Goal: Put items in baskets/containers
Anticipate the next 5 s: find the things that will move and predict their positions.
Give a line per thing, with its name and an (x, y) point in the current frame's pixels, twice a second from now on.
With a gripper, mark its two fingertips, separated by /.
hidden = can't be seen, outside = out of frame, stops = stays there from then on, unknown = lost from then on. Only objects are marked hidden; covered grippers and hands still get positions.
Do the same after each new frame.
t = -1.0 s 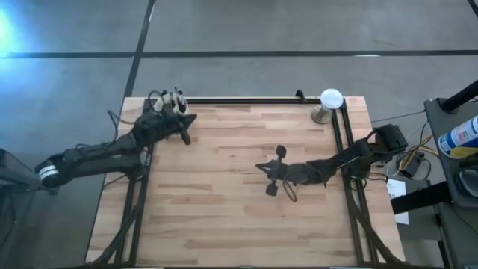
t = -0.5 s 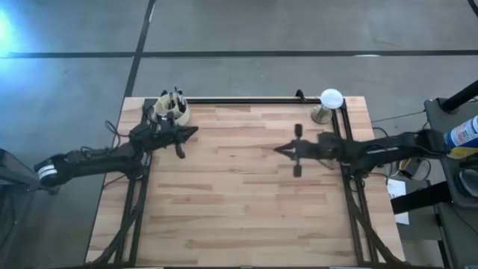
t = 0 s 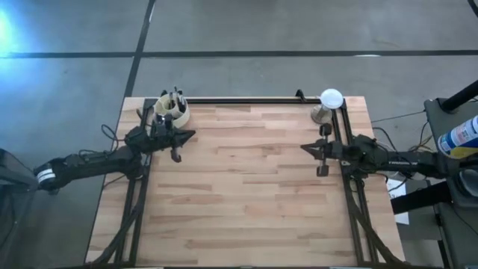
robot's left gripper: (195, 131)/(195, 131) (195, 132)/(195, 132) (194, 133)/(194, 133) (195, 134)/(195, 134) (192, 136)/(192, 136) (186, 136)/(186, 136) stops
robot's right gripper: (300, 147)/(300, 147) (310, 143)/(310, 143) (309, 140)/(309, 140) (308, 138)/(308, 138) stops

